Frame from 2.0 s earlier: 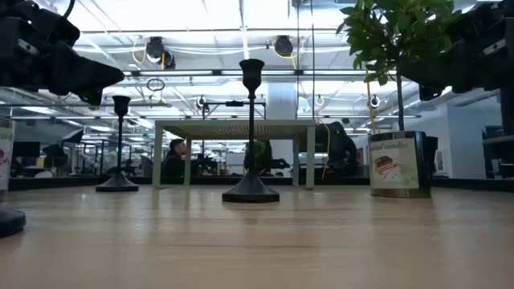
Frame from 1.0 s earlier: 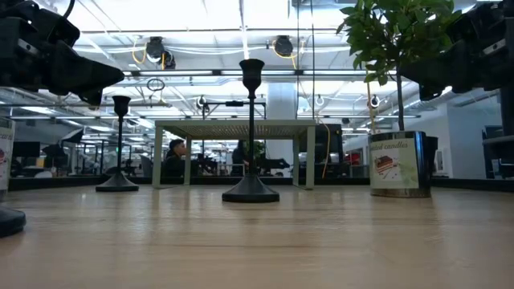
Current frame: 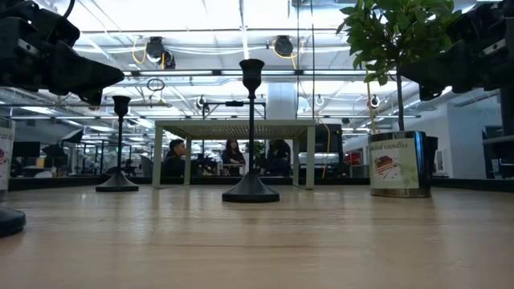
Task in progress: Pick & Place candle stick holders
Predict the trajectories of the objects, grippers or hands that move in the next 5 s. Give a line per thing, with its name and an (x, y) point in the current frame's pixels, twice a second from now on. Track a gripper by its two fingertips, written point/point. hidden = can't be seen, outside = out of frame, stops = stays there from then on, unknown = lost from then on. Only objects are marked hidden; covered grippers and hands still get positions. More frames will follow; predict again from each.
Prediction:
robot's left gripper: (122, 78)/(118, 75) (122, 78)/(118, 75) (122, 78)/(118, 75) (122, 78)/(118, 75) (122, 78)/(118, 75) (122, 78)/(118, 75) (122, 78)/(118, 75) (122, 78)/(118, 75) (122, 78)/(118, 75) (122, 75)/(118, 72) (123, 44)/(119, 39)
robot's right gripper: (406, 86)/(405, 86) (406, 86)/(405, 86) (406, 86)/(405, 86) (406, 86)/(405, 86) (406, 86)/(405, 86) (406, 86)/(405, 86) (406, 86)/(405, 86) (406, 86)/(405, 86) (406, 86)/(405, 86) (405, 85)/(405, 86) (404, 71)/(404, 71)

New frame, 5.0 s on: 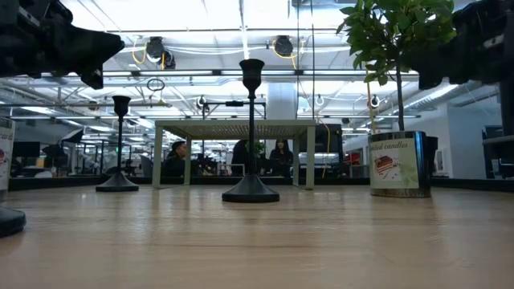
silver scented candle jar with label: (399, 165) (399, 165) (399, 165) (399, 165) (399, 165) (401, 164) (404, 164) (406, 164) (406, 164) (401, 160) (365, 127)
robot's left gripper: (123, 44)/(119, 39) (123, 42)/(119, 37) (118, 22)/(113, 16) (127, 18)/(116, 6) (140, 29)/(131, 19) (140, 29)/(131, 18) (140, 30)/(131, 17) (141, 19)/(134, 6) stops
robot's right gripper: (404, 71)/(404, 71) (407, 32)/(407, 33) (414, 15)/(404, 24) (386, 40)/(372, 53) (400, 90)/(384, 100) (398, 132)/(387, 134) (402, 135)/(399, 137) (396, 110)/(389, 115) (404, 131)/(397, 134) (407, 143)/(403, 144) (361, 91)/(361, 91)

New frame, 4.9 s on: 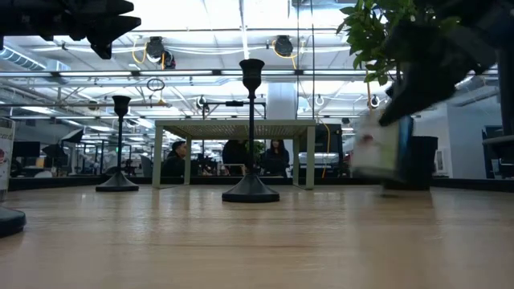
silver scented candle jar with label: (381, 146) (300, 50) (275, 51) (276, 90) (282, 106) stops
robot's right gripper: (377, 115)/(377, 115) (309, 0)/(308, 1) (262, 19)/(262, 19) (266, 71)/(266, 71) (272, 93)/(273, 93) (273, 93)/(274, 93) (264, 84)/(270, 86) (246, 50)/(250, 53) (316, 54)/(317, 65) (512, 25)/outside outside

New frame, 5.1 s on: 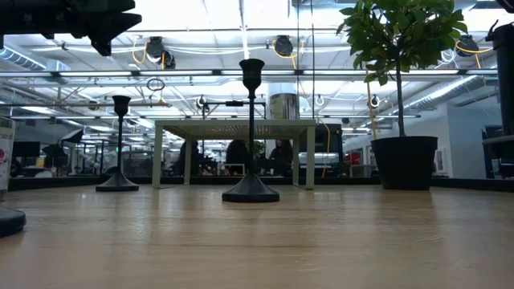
silver scented candle jar with label: hidden hidden hidden hidden hidden (482, 154) (383, 158) (318, 160) (304, 137) (277, 69) (236, 62)
robot's right gripper: outside outside outside outside outside outside (340, 126)/(340, 127) (302, 122)/(302, 123) (294, 107)/(294, 107) (277, 39)/(277, 39) (228, 21)/(228, 21)

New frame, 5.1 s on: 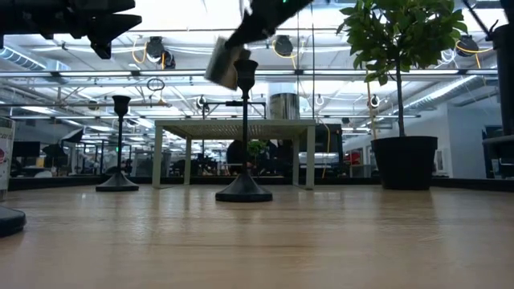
silver scented candle jar with label: (228, 64) (239, 100) (245, 104) (249, 106) stops
robot's left gripper: (142, 19)/(135, 5) (142, 19)/(135, 6) (142, 19)/(135, 6) (142, 19)/(135, 6) (142, 20)/(135, 6) (142, 24)/(135, 10) (142, 24)/(135, 10) (142, 24)/(135, 10) (142, 24)/(135, 10) (142, 24)/(135, 10) (140, 5)/outside
robot's right gripper: (228, 40)/(228, 40) (237, 80)/(237, 80) (245, 87)/(245, 87) (243, 87)/(244, 88) (238, 78)/(240, 79) (240, 63)/(241, 64) (251, 103)/(252, 103) (254, 110)/(254, 110) (258, 107)/(259, 107) (253, 100)/(253, 100) (245, 55)/(245, 55)

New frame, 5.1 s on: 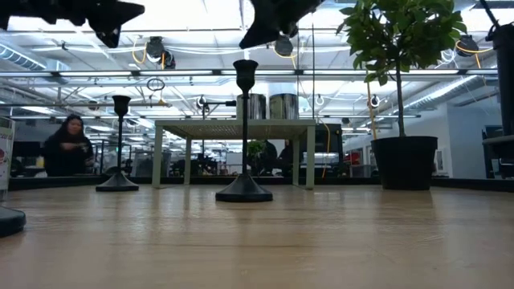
silver scented candle jar with label: (4, 159) (4, 159) (4, 159) (5, 159) (7, 160) (23, 153) (116, 67) (183, 77) (196, 104) (198, 107) (199, 107)
robot's left gripper: (144, 9)/outside (139, 27)/(133, 7) (47, 96)/(56, 84) outside/(14, 108) outside/(6, 137) (16, 125)/(16, 125) (95, 51)/(95, 51) (165, 71)/(165, 71) (185, 97)/(185, 97) (185, 101)/(185, 101) (197, 99)/(194, 100)
robot's right gripper: (243, 43)/(243, 43) (249, 74)/(249, 74) (257, 89)/(257, 89) (260, 87)/(260, 87) (261, 89)/(261, 89) (262, 92)/(262, 92) (263, 98)/(263, 98) (263, 100)/(263, 100) (261, 95)/(261, 95) stops

